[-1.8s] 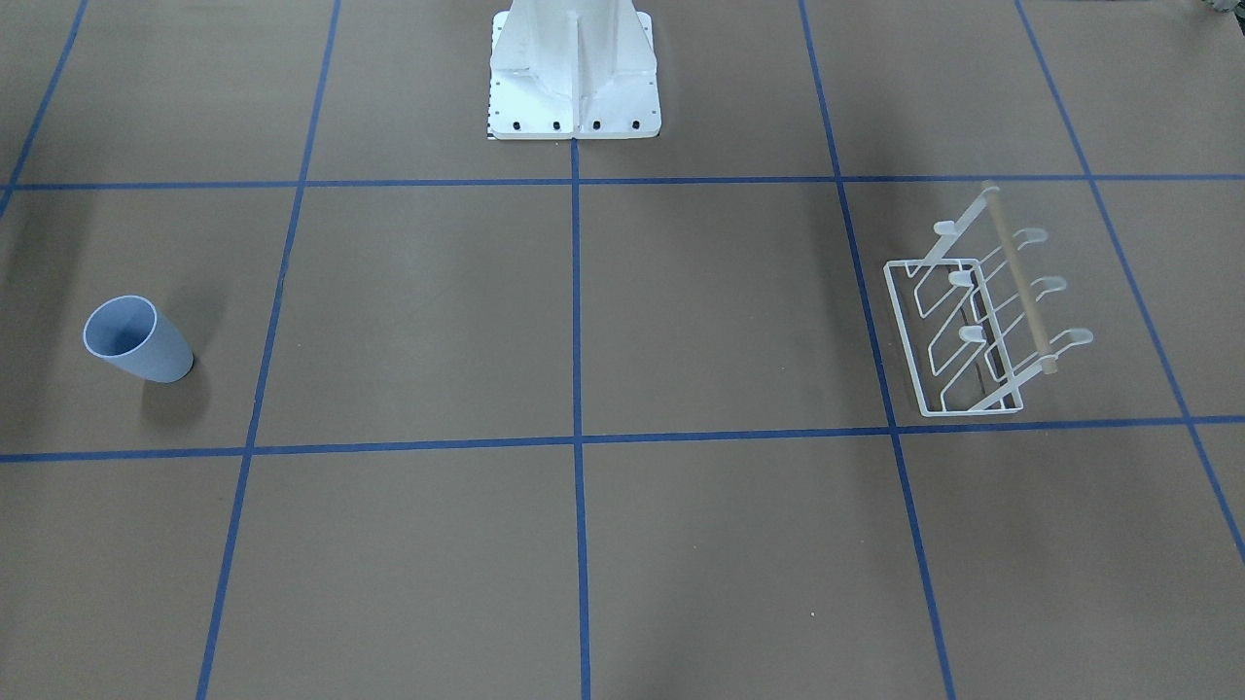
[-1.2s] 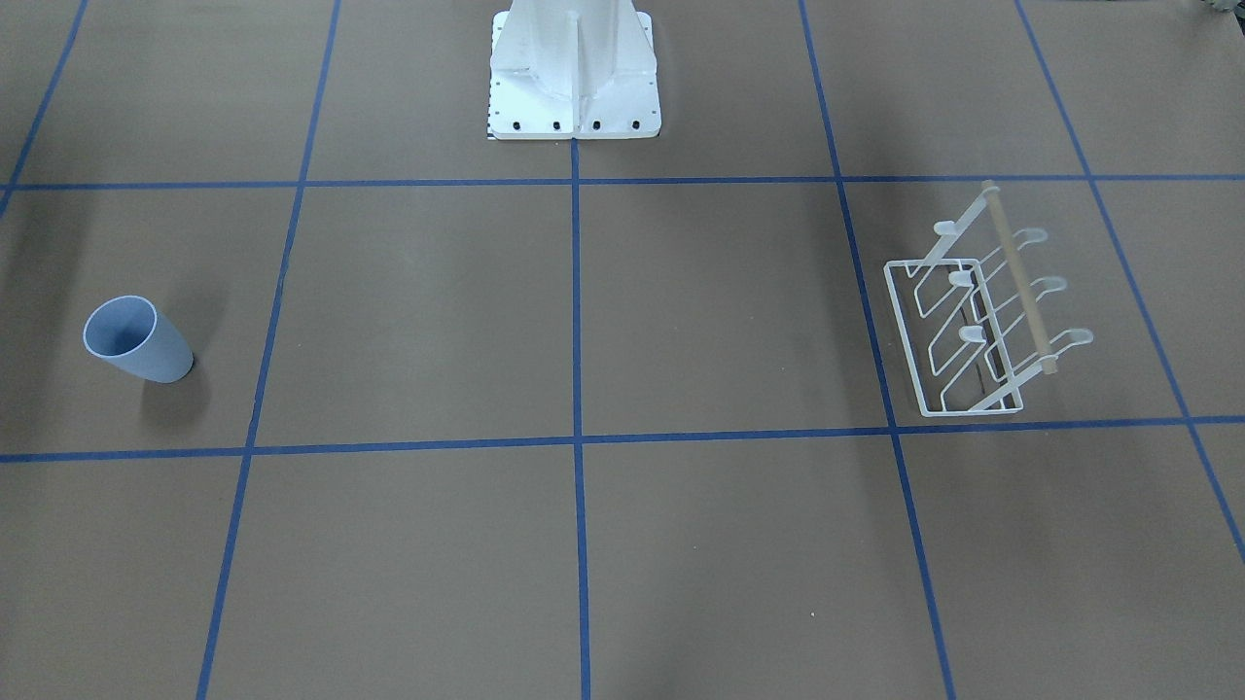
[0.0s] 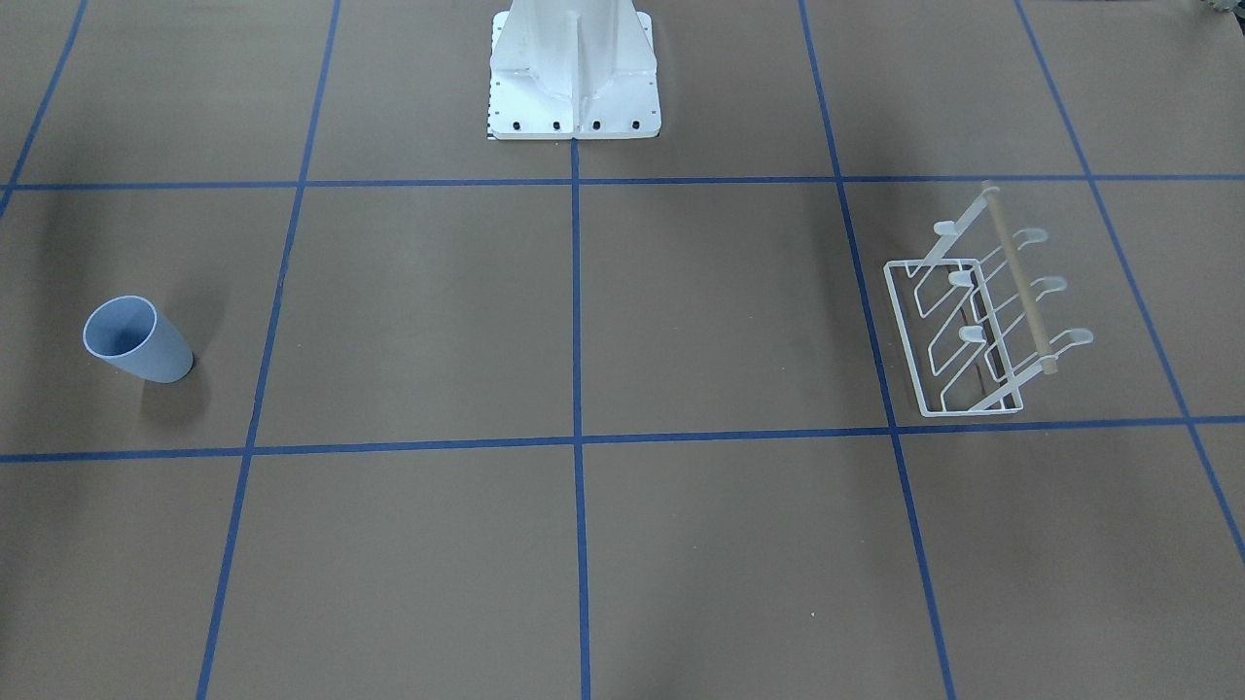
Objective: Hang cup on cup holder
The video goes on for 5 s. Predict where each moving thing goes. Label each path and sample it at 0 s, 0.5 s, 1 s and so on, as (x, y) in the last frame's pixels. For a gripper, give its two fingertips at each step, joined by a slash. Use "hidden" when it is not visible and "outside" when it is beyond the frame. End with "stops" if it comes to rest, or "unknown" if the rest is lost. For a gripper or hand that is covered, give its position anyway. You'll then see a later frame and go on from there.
light blue cup: (140, 340) (140, 340) (140, 340) (140, 340) (140, 340) (140, 340) (140, 340) (150, 329) (156, 296) (214, 272) (297, 250)
robot's left gripper: outside outside outside outside outside outside outside outside outside outside (1179, 283)/(1130, 262)
robot's right gripper: outside outside (64, 318)/outside (119, 337)/(48, 367) (130, 338)/(63, 366) (124, 339)/(71, 360) (127, 339)/(89, 353) (118, 342)/(114, 343) (124, 299)/(121, 301) (179, 286)/(176, 287) (265, 260)/(263, 262)

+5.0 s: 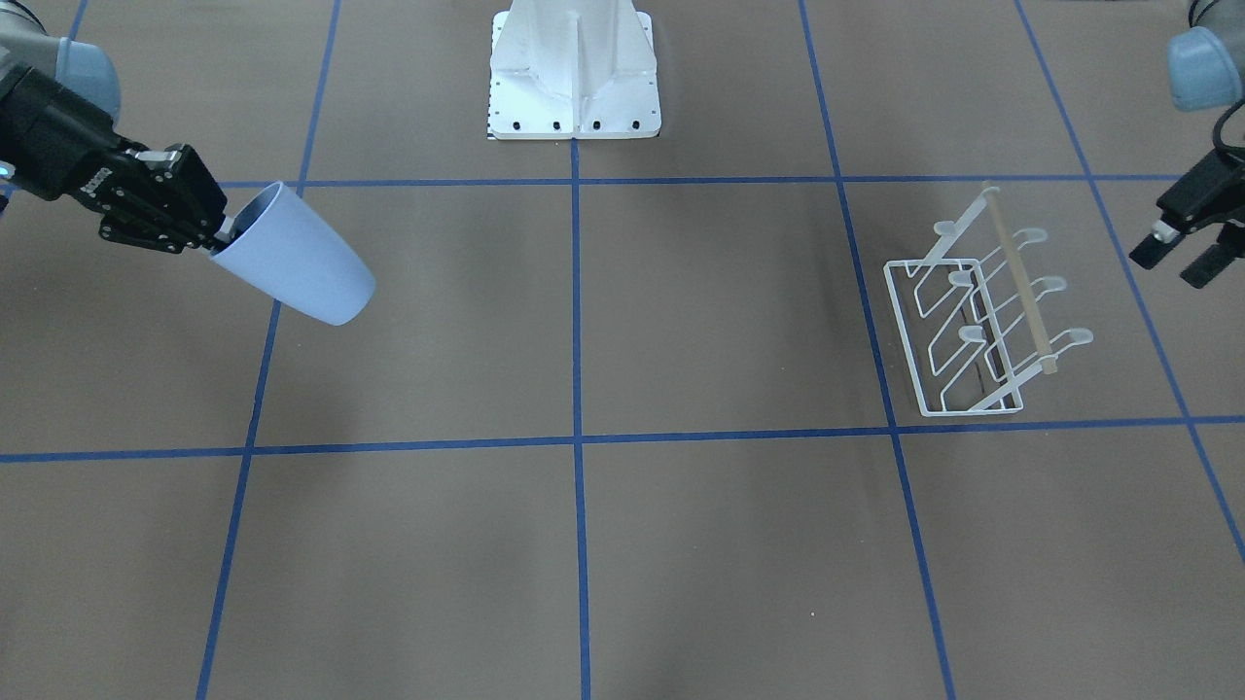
light blue cup: (294, 255) (394, 111) hidden hidden hidden hidden hidden hidden hidden hidden hidden
robot's left gripper: (1185, 284)/(1135, 264) (951, 222)/(927, 187) (719, 114)/(684, 69) (647, 69)/(613, 16) (623, 48)/outside (595, 41)/outside (575, 26)/outside (569, 14)/outside (564, 11)/outside (558, 3)/outside outside
robot's right gripper: (262, 263)/(259, 264) (358, 139)/(356, 142) (465, 11)/(464, 14) outside outside outside outside outside outside outside outside

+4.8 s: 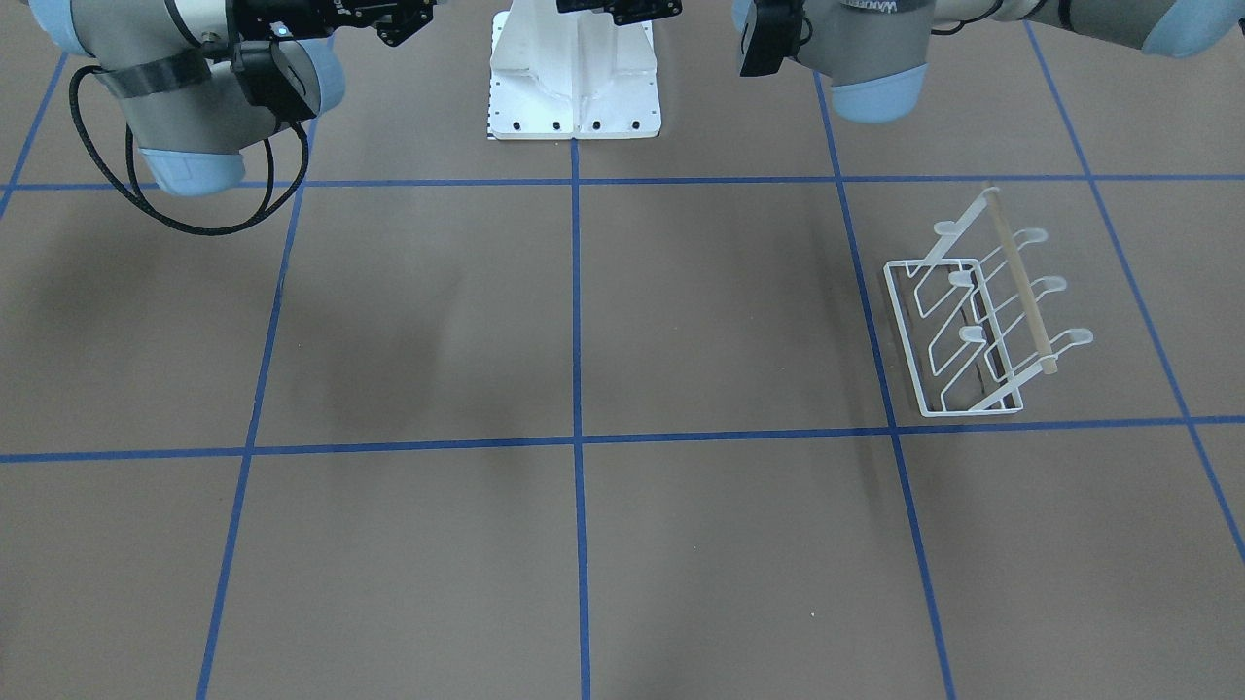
light blue cup: hidden hidden hidden hidden (486, 0) (487, 0) (489, 0) (490, 0) (503, 14) (523, 37) (567, 94)
robot's left gripper: outside outside outside outside outside outside outside outside outside (584, 48)/(570, 7) (624, 103)/(592, 68)
robot's right gripper: outside outside outside outside outside outside/(477, 19) outside/(472, 26) outside/(454, 38) outside/(402, 62) (255, 60)/(292, 128) (169, 149)/(183, 211)

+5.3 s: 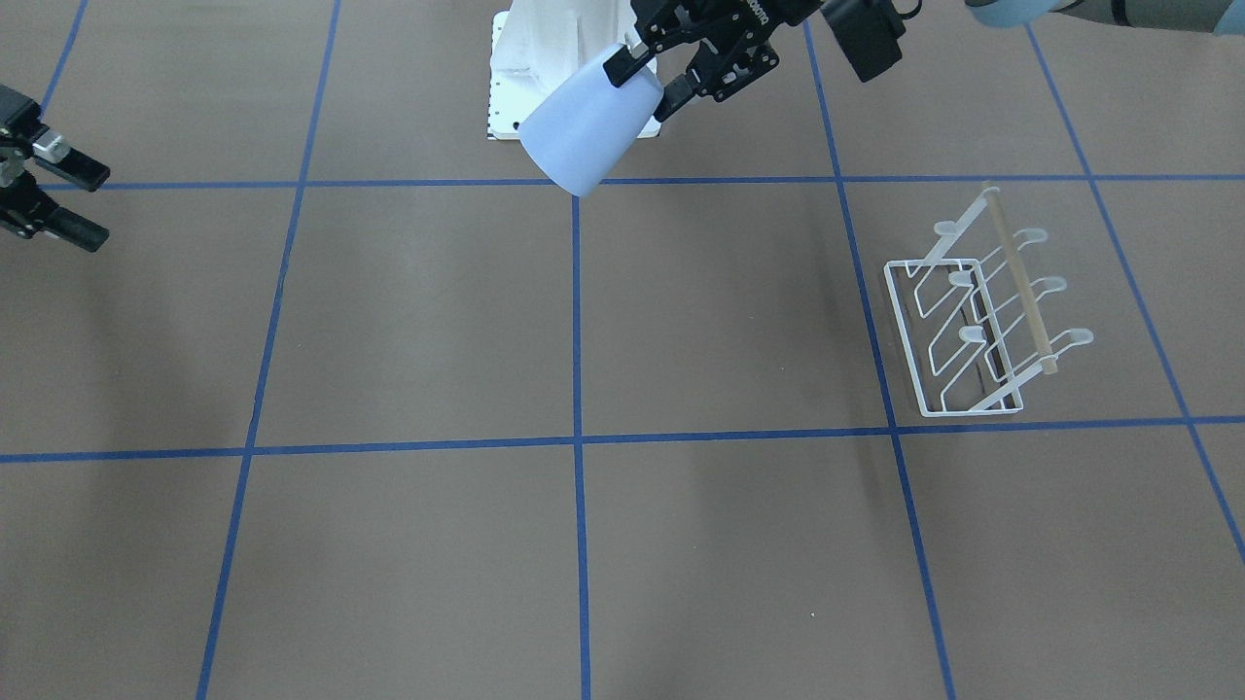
light blue cup: (589, 124) (696, 177) (803, 229) (897, 259) (953, 277) (971, 307) (988, 337) (981, 343) (983, 343) (988, 341) (993, 342)
robot's left gripper: (653, 115)/(614, 84) (748, 164)/(700, 143) (857, 209)/(803, 195) (977, 237)/(916, 229) (1032, 246)/(969, 246) (1044, 289)/(982, 293) (1048, 322)/(987, 327) (1038, 328)/(980, 332) (1038, 323)/(980, 327) (1051, 322)/(993, 325) (1052, 325)/(995, 329)
robot's right gripper: (108, 192)/(108, 247) outside outside outside outside outside outside stops

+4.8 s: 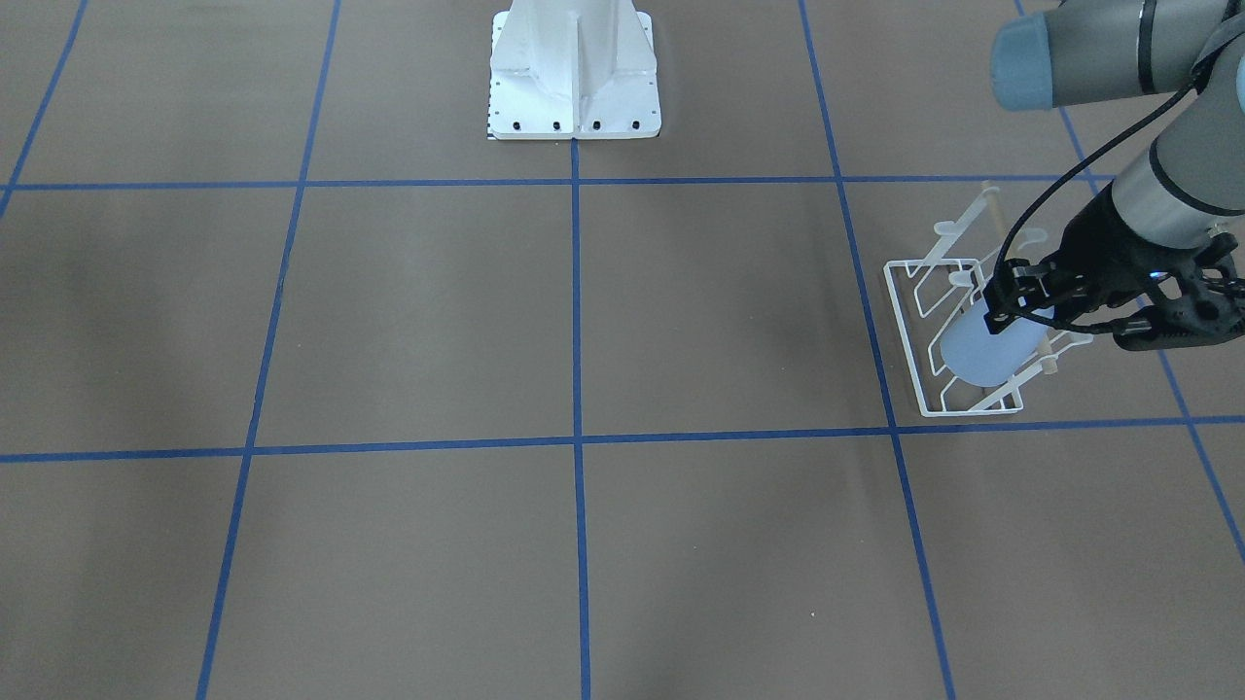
light blue cup: (992, 340) (995, 344) (984, 348) (964, 352) (947, 356) stops
robot's left gripper: (1052, 322)/(994, 326) (1052, 332)/(996, 337) (1056, 335)/(994, 341) (1073, 331)/(989, 337) (1182, 321)/(1091, 322) outside outside outside stops

